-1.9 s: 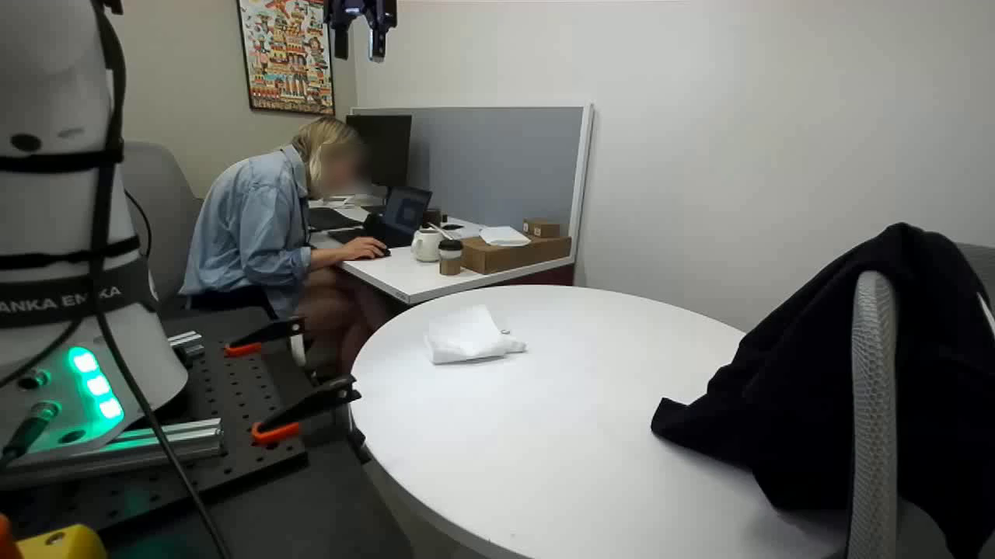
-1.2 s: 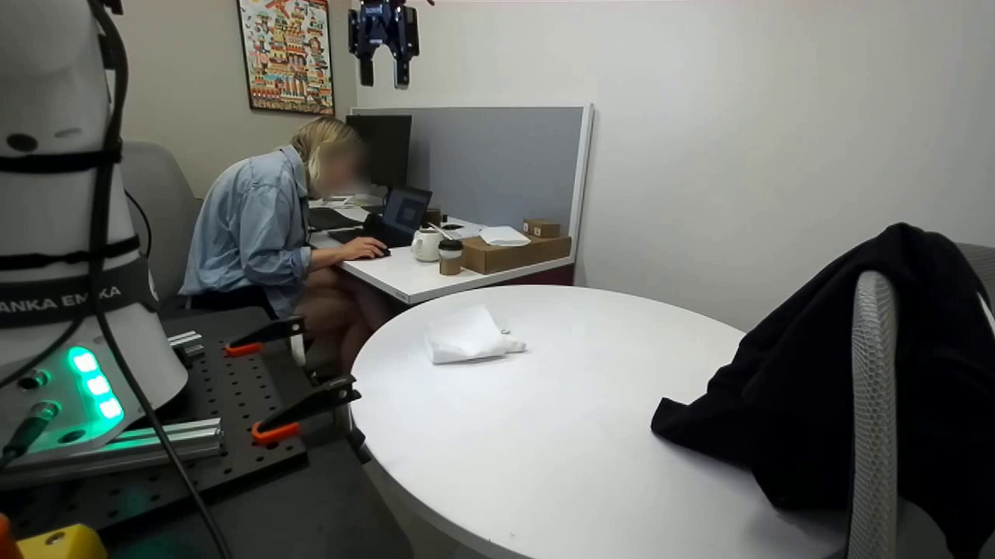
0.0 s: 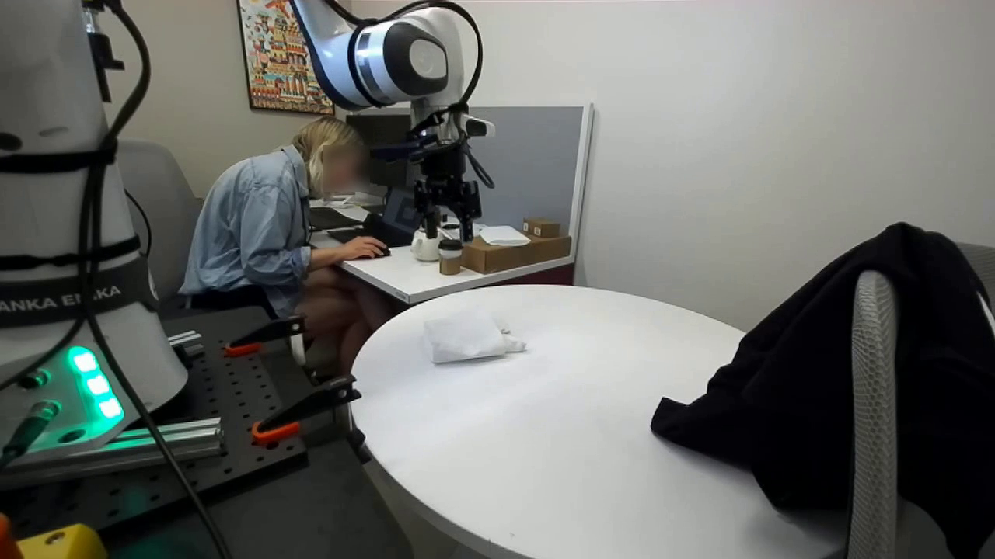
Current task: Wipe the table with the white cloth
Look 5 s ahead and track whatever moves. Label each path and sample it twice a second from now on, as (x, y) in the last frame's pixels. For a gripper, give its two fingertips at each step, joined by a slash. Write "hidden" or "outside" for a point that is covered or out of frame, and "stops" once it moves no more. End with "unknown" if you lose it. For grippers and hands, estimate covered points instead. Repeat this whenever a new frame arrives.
white cloth with red markings: (470, 337) (470, 337) (470, 337) (470, 338) (471, 340) (476, 346) (491, 361) (505, 385) (502, 449) (472, 452) (447, 398)
gripper: (466, 243)/(434, 238) (481, 278)/(449, 271) (486, 308)/(456, 300) (486, 328)/(462, 321) (476, 339)/(469, 337) (473, 338)/(472, 337) (483, 346)/(481, 345) (510, 378)/(509, 377) (517, 447)/(516, 445) (482, 455)/(481, 453) (453, 386)/(451, 384)

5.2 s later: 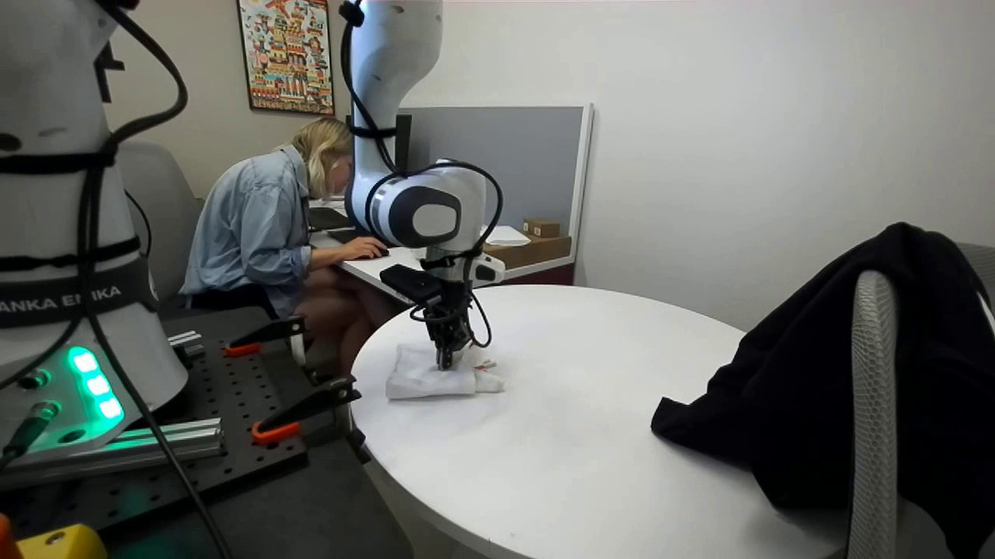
white cloth with red markings: (438, 373) (470, 372) (503, 370) (532, 382) (545, 415) (475, 401) (443, 378) (467, 378) (513, 392) (558, 406) (552, 426)
gripper: (445, 368)/(444, 367) (454, 349)/(453, 348) (493, 351)/(492, 350) (543, 378)/(541, 377) (552, 411)/(551, 409) (478, 399)/(477, 398) (440, 372)/(438, 371) (455, 362)/(454, 361) (498, 364)/(497, 364) (563, 399)/(562, 398) (566, 426)/(565, 424)

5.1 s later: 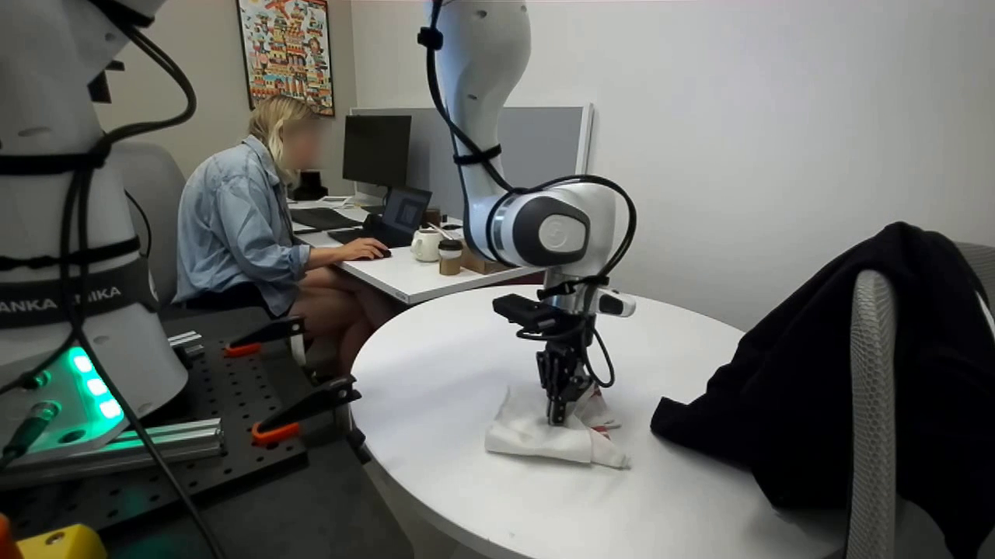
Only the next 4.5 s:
white cloth with red markings: (550, 429) (451, 397) (382, 379) (398, 403) (441, 433) (487, 424) (497, 383) (500, 353) stops
gripper: (556, 423)/(555, 422) (457, 391)/(456, 390) (373, 375)/(372, 374) (403, 396)/(401, 395) (449, 428)/(448, 426) (497, 410)/(496, 409) (516, 379)/(515, 378) (500, 341)/(494, 338) (469, 349)/(452, 335) (434, 318)/(418, 300)

